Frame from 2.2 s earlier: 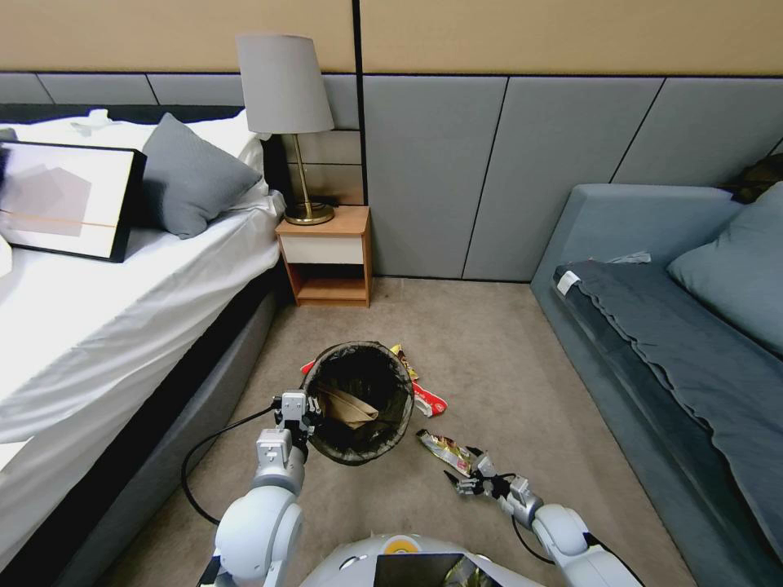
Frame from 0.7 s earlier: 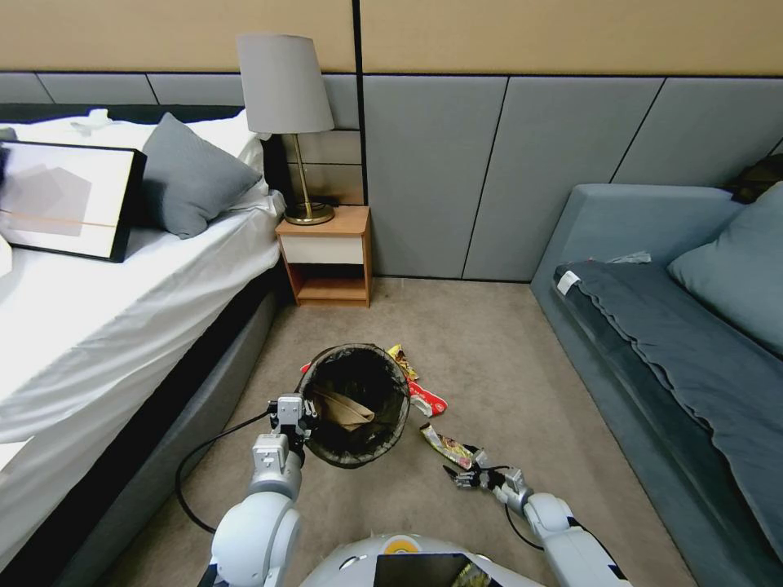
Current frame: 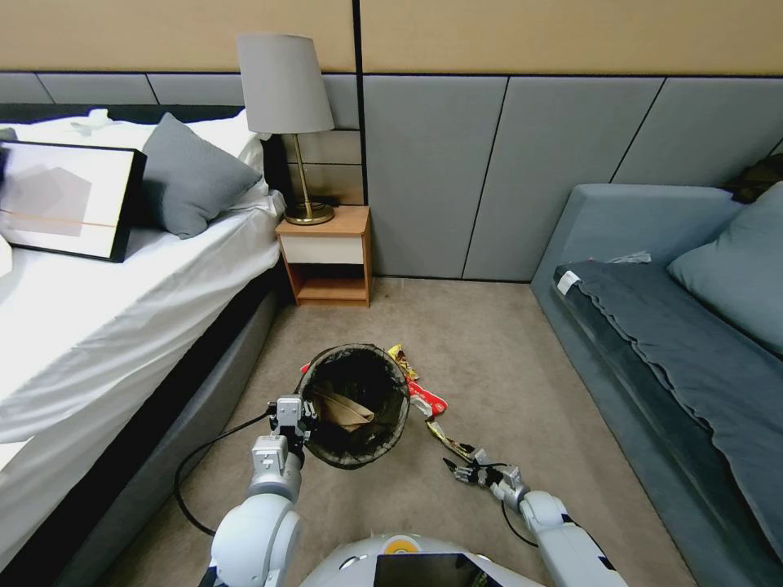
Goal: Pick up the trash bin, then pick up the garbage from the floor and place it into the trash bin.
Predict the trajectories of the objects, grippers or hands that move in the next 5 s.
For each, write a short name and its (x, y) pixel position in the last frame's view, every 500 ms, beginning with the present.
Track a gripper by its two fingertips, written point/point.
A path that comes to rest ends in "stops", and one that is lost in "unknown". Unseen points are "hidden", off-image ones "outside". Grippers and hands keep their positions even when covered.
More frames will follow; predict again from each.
black-lined trash bin: (354, 406) (354, 405) (355, 405) (356, 405) (363, 412) (372, 421) (375, 427) (372, 427) (367, 425) stops
long multicolored snack wrapper: (449, 444) (448, 444) (449, 441) (447, 402) (407, 388) (366, 389) (357, 413) (368, 415) (370, 427) (374, 421) (369, 420)
robot's left gripper: (308, 387)/(308, 387) (308, 386)/(309, 386) (309, 386)/(309, 386) (310, 386)/(310, 386) (317, 389)/(317, 389) (328, 403)/(328, 403) (331, 406)/(331, 406) (328, 405)/(328, 405) (322, 403)/(323, 403) (322, 403)/(322, 403) (314, 404)/(314, 404)
robot's right gripper: (460, 447)/(444, 461) (453, 451)/(448, 455) (451, 452)/(451, 452) (445, 408)/(445, 408) (414, 362)/(414, 362) (359, 428)/(359, 428) (358, 438)/(358, 438) (368, 428)/(368, 428) (379, 420)/(364, 442) (386, 417)/(361, 460) (427, 334)/(383, 370)

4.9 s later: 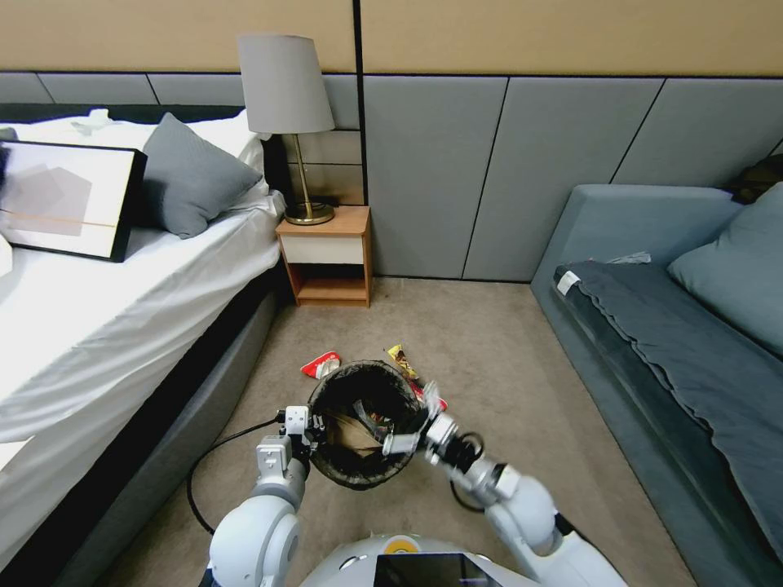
black-lined trash bin: (363, 424) (352, 419) (346, 416) (347, 415) (346, 416) (347, 417) stops
robot's left gripper: (318, 404)/(318, 404) (302, 401)/(302, 401) (300, 398)/(301, 398) (301, 396)/(301, 396) (302, 399)/(302, 399) (302, 400)/(302, 400) stops
robot's right gripper: (405, 361)/(367, 402) (504, 344)/(451, 357) (514, 362)/(462, 372) (484, 345)/(445, 358) (462, 357)/(435, 375) (453, 368)/(430, 385) (436, 369)/(415, 387) (432, 376)/(412, 393) (434, 384)/(414, 399) (429, 390)/(409, 405) (428, 400)/(417, 408)

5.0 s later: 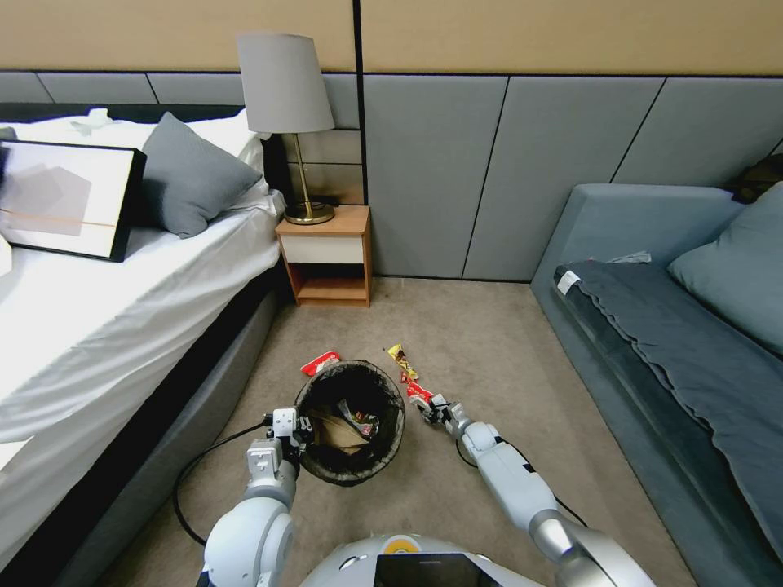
flattened red and white paper cup: (423, 399) (422, 400) (421, 391) (412, 329) (383, 317) (358, 364) (365, 385) (364, 395) (352, 428) (357, 434) (357, 435)
robot's right gripper: (428, 400)/(417, 408) (422, 402)/(422, 402) (424, 391)/(424, 391) (417, 313)/(417, 313) (379, 338)/(379, 338) (362, 377)/(362, 377) (368, 392)/(368, 392) (369, 401)/(363, 407) (377, 399)/(355, 423) (383, 398)/(352, 432) (396, 382)/(363, 413)

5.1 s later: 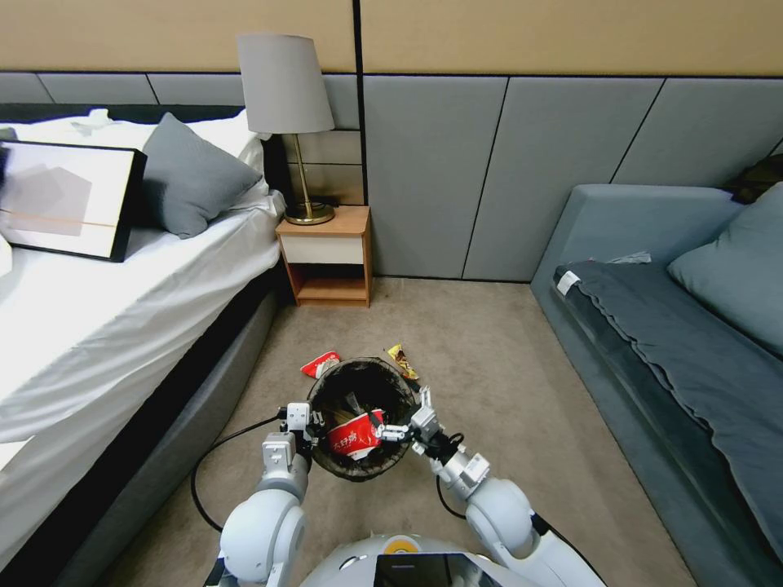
black-lined trash bin: (361, 419) (356, 418) (351, 418) (351, 419) (351, 419) (351, 419) (350, 417) (345, 413) (340, 411) (344, 413) (347, 417)
long multicolored snack wrapper: (363, 413) (358, 413) (354, 413) (354, 415) (354, 415) (353, 414) (352, 411) (348, 407) (343, 405) (347, 408) (349, 412)
flattened red and white paper cup: (356, 435) (350, 434) (346, 434) (346, 435) (346, 435) (346, 434) (346, 432) (342, 428) (336, 426) (340, 429) (342, 433)
robot's left gripper: (317, 400)/(317, 400) (312, 401)/(312, 401) (307, 402)/(307, 402) (307, 403)/(307, 403) (306, 402)/(307, 402) (307, 402)/(307, 402) (306, 400)/(306, 400) (299, 396)/(300, 396) (296, 396)/(296, 396) (297, 398)/(297, 398) (303, 399)/(303, 399)
robot's right gripper: (400, 372)/(363, 402) (471, 360)/(421, 372) (485, 389)/(438, 394) (477, 389)/(431, 396) (473, 388)/(428, 397) (470, 386)/(424, 397) (469, 359)/(424, 370) (451, 334)/(415, 341) (435, 334)/(403, 339) (421, 341)/(394, 348) (424, 352)/(399, 360)

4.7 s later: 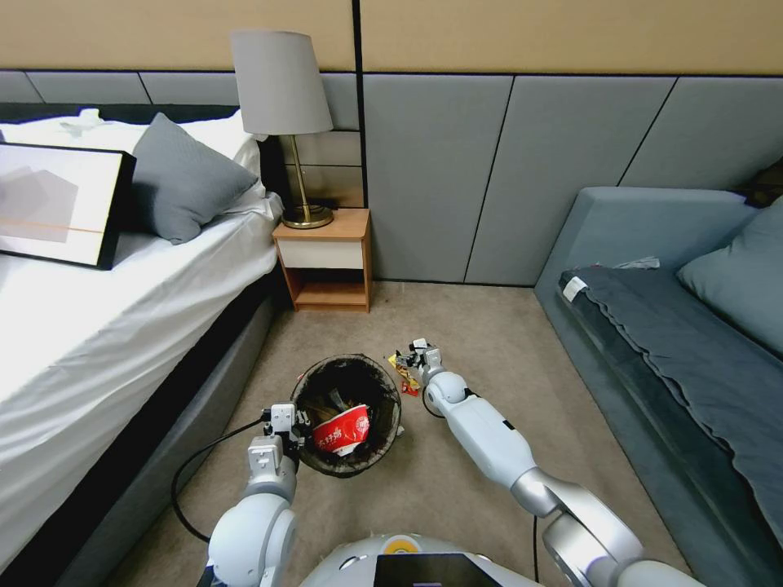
yellow snack wrapper: (404, 372) (404, 372) (404, 372) (404, 372) (404, 372) (404, 371) (404, 371) (404, 371) (409, 352) (406, 313) (392, 311)
robot's right gripper: (422, 345)/(396, 353) (426, 354)/(401, 362) (424, 365)/(400, 372) (416, 373)/(392, 380) (424, 378)/(401, 384) (417, 378)/(406, 382) (412, 380)/(412, 380) (412, 381)/(412, 381) (416, 363)/(416, 363) (420, 332)/(420, 332) (393, 336)/(393, 336)

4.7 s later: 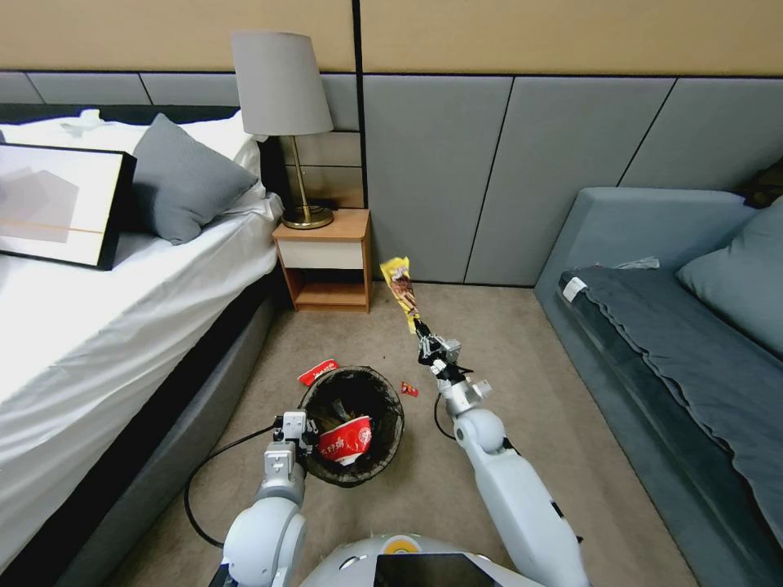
yellow snack wrapper: (403, 293) (385, 323) (367, 353) (350, 383) (349, 413) (339, 429) (340, 430) (338, 430) (336, 429) (334, 428) (330, 425)
robot's right gripper: (413, 320)/(413, 320) (377, 359)/(377, 359) (367, 404)/(367, 404) (370, 414)/(370, 414) (373, 418)/(363, 426) (384, 413)/(355, 436) (393, 376)/(355, 401) (479, 342)/(428, 353) (501, 375)/(450, 376) (496, 372)/(446, 374) (498, 335)/(452, 342)

